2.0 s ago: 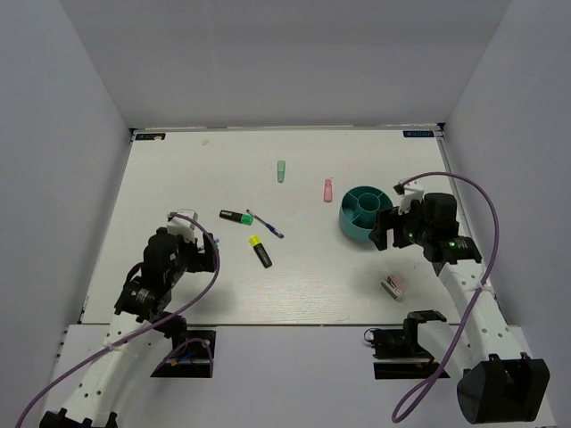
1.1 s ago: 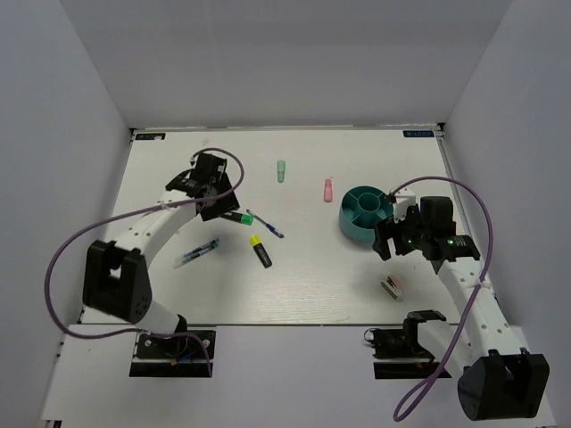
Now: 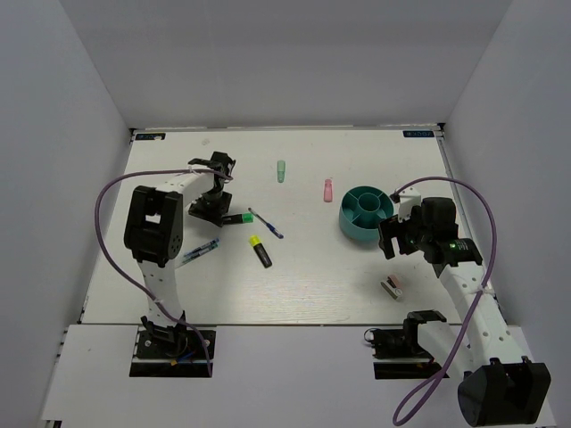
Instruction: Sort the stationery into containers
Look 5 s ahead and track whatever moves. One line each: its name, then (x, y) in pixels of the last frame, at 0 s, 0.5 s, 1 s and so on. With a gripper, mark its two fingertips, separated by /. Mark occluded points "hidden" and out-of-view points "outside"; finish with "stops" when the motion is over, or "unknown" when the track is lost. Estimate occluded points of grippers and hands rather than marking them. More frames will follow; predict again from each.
black highlighter with green cap: (236, 219) (236, 218) (236, 218) (284, 207) (333, 196) (370, 187) (372, 187) (370, 193) (369, 201) stops
robot's left gripper: (220, 226)/(225, 213) (224, 221)/(227, 211) (225, 219)/(227, 213) (264, 178)/(270, 175) (353, 164)/(361, 168) (372, 171)/(379, 174) (374, 169)/(381, 172) (371, 177)/(381, 181) (367, 187)/(368, 187) (256, 197)/(275, 194) (241, 238)/(257, 233)
robot's right gripper: (380, 244)/(405, 233) (381, 244)/(406, 233) (381, 244)/(406, 233) (397, 235)/(397, 235) (419, 226)/(419, 226) (425, 222)/(425, 222) (426, 221)/(426, 221) (426, 221)/(426, 221) (427, 222)/(427, 222) (400, 237)/(400, 237) (397, 237)/(401, 237)

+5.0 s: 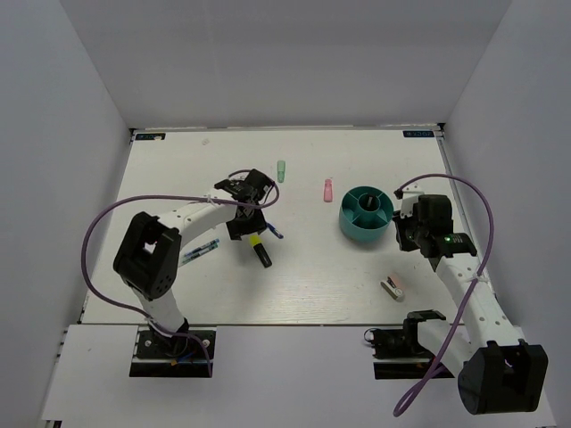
black highlighter with yellow cap: (260, 251) (260, 251) (259, 252) (269, 247) (335, 201) (368, 184) (373, 185) (370, 197) (372, 203) stops
robot's left gripper: (241, 238)/(257, 233) (246, 246)/(263, 240) (251, 246)/(260, 243) (263, 239)/(271, 238) (334, 188)/(342, 190) (371, 166)/(378, 169) (374, 172)/(381, 175) (367, 185)/(374, 188) (361, 183)/(380, 192) (305, 140)/(319, 140) (265, 162)/(281, 160)
robot's right gripper: (397, 237)/(401, 237) (398, 237)/(401, 236) (398, 237)/(401, 236) (398, 237)/(403, 235) (412, 229)/(412, 229) (416, 226)/(416, 226) (417, 224)/(417, 224) (418, 224)/(418, 224) (418, 224)/(418, 224) (408, 229)/(408, 229) (403, 235)/(410, 233)

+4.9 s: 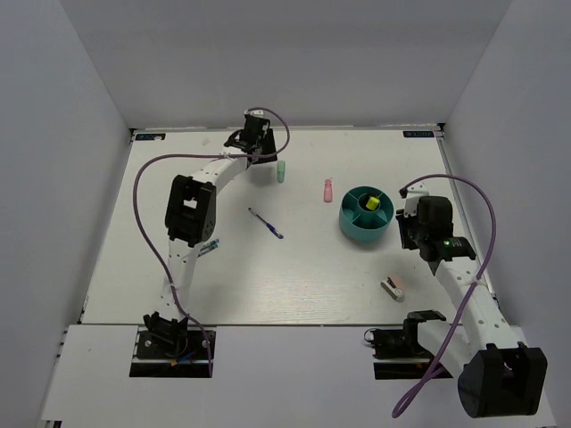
pale green translucent stick: (281, 171) (281, 171) (281, 171) hidden (307, 186) (333, 192) (349, 198) (349, 197) (350, 199) (350, 200) (351, 206)
robot's left gripper: (259, 159)/(274, 157) (277, 164)/(293, 164) (278, 168)/(292, 169) (279, 170)/(285, 171) (304, 181)/(310, 182) (333, 189)/(339, 188) (349, 195)/(355, 194) stops

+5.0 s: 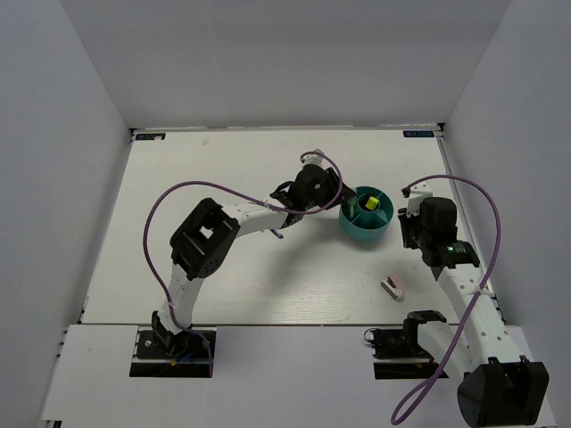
pink translucent stick: hidden hidden hidden (327, 190) (327, 190) (336, 191) (341, 192) stops
robot's left gripper: (348, 197)/(355, 194) (348, 195)/(356, 192) (336, 176)/(336, 176) (318, 186)/(331, 185) (317, 193)/(331, 193) (330, 189)/(330, 189) (329, 192)/(329, 192) (339, 187)/(339, 187) (347, 183)/(347, 183) (345, 191)/(345, 191) (344, 193)/(344, 193)

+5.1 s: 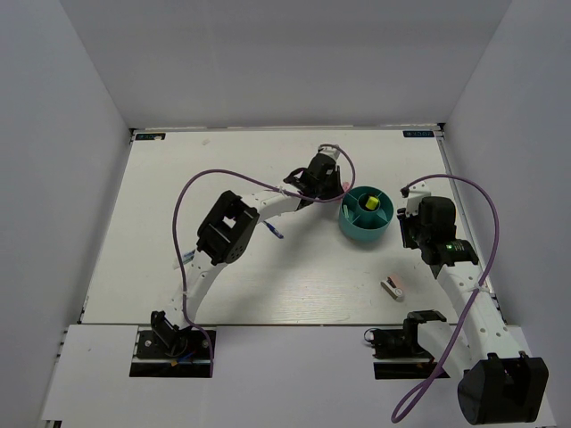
robot's left gripper: (344, 193)/(344, 193) (340, 200)/(340, 200) (334, 197)/(334, 197) (315, 198)/(315, 198) (313, 186)/(329, 191) (311, 189)/(325, 196) (316, 187)/(329, 194) (318, 182)/(332, 190) (322, 182)/(336, 190) (327, 185)/(333, 189) (325, 189)/(331, 192)

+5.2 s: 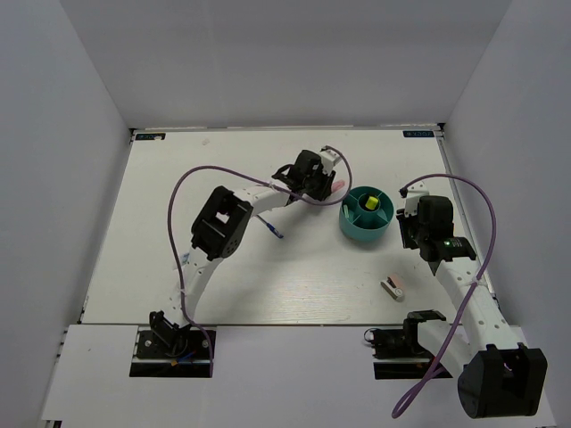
pink translucent stick: (335, 187) (321, 202) hidden hidden hidden (329, 202) (348, 202) (351, 202) (350, 204) (349, 211) (348, 210)
robot's left gripper: (324, 191)/(330, 194) (306, 208)/(312, 212) (307, 204)/(317, 212) (310, 206)/(315, 210) (302, 205)/(308, 208) (328, 206)/(334, 206) (345, 206)/(351, 205) (349, 207)/(355, 205) (348, 207)/(356, 204) (350, 205)/(356, 203) (277, 206)/(303, 207)
robot's right gripper: (404, 233)/(412, 232) (404, 233)/(412, 231) (404, 233)/(411, 231) (404, 232)/(412, 230) (404, 232)/(411, 230) (404, 232)/(411, 230) (404, 231)/(412, 229) (404, 231)/(412, 229) (404, 231)/(412, 229) (405, 231)/(413, 229) (376, 236)/(376, 236)

